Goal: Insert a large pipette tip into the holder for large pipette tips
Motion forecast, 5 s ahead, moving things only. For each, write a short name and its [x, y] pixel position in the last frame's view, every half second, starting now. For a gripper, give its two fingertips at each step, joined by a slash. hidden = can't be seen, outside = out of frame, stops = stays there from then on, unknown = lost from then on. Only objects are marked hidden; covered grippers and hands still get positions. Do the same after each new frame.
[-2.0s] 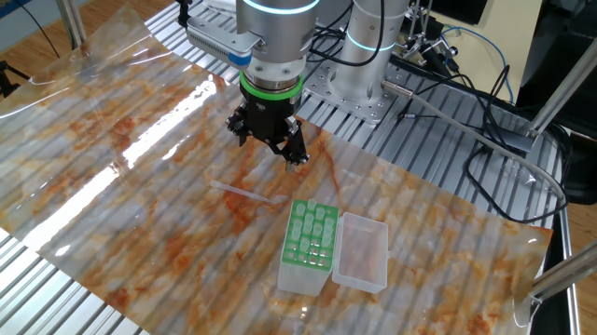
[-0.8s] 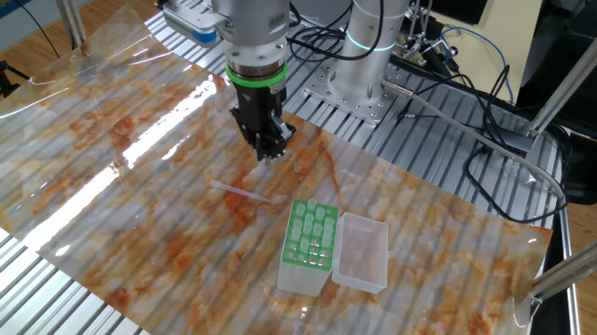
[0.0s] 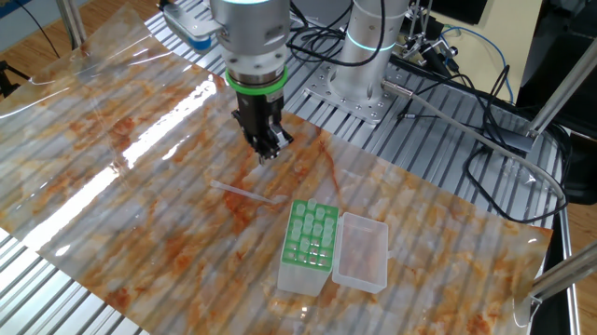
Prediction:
gripper: [265, 163]/[265, 163] [253, 164]/[253, 164] [243, 160]/[243, 160] [244, 156]/[244, 156] [244, 159]/[244, 159] stops

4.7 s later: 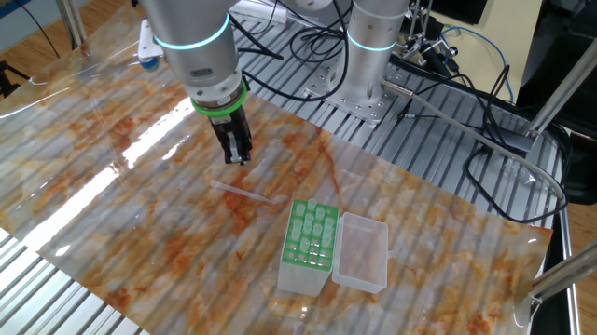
gripper: [245, 163]/[245, 163] [246, 161]/[246, 161] [236, 157]/[236, 157] [223, 151]/[223, 151] [218, 148]/[218, 148] [219, 149]/[219, 149] [219, 153]/[220, 150] [218, 157]/[221, 150] [219, 160]/[221, 153] [219, 165]/[224, 151] [218, 166]/[223, 152]

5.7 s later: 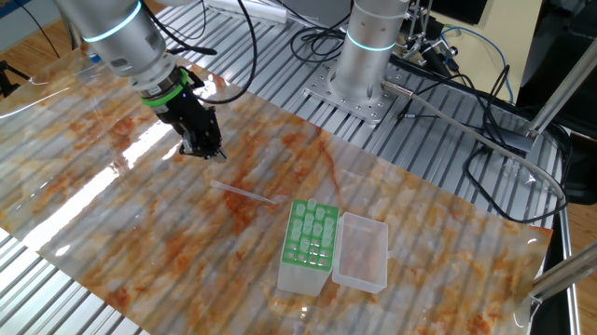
gripper: [222, 159]/[222, 158] [222, 158]/[222, 158] [223, 158]/[223, 158] [223, 163]/[223, 163] [222, 173]/[222, 173] [216, 179]/[218, 175] [214, 183]/[218, 177] stops

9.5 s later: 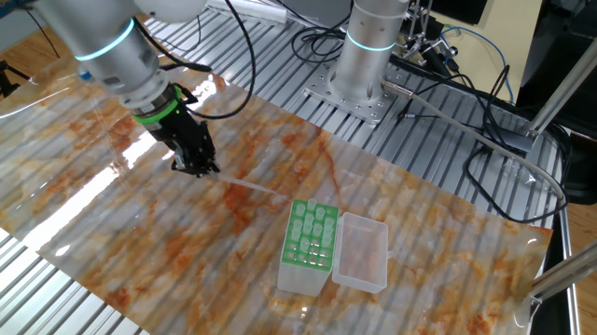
large clear pipette tip: [243, 183] [235, 182] [230, 180] [232, 177] [235, 176] [236, 175] [236, 175] [235, 174] [233, 176] [233, 177] [229, 165]
gripper: [212, 176]/[213, 172] [203, 172]/[204, 168] [196, 167]/[198, 163] [201, 161]/[202, 156] [204, 159]/[206, 155] [207, 158]/[208, 154] [206, 159]/[207, 155] [206, 159]/[207, 155] [206, 158]/[208, 154] [205, 159]/[206, 155] [203, 142]/[204, 138]

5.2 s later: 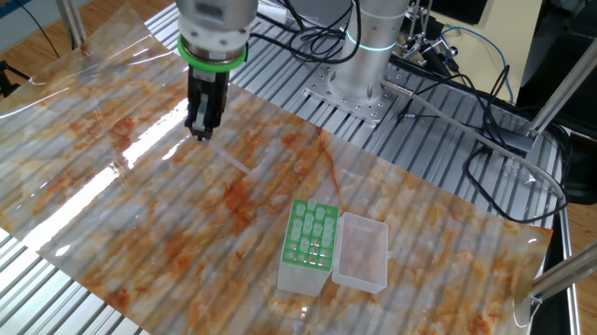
large clear pipette tip: [228, 156] [232, 134] [235, 121] [237, 117] [238, 115] [240, 114] [241, 114] [241, 118] [241, 127] [245, 151] [248, 174]
gripper: [201, 137]/[202, 132] [205, 109]/[207, 105] [206, 97]/[207, 92] [204, 94]/[206, 89] [205, 94]/[206, 90] [206, 94]/[207, 89] [207, 94]/[208, 90] [206, 94]/[207, 90] [209, 120]/[210, 116] [212, 144]/[214, 139] [214, 157]/[216, 152]

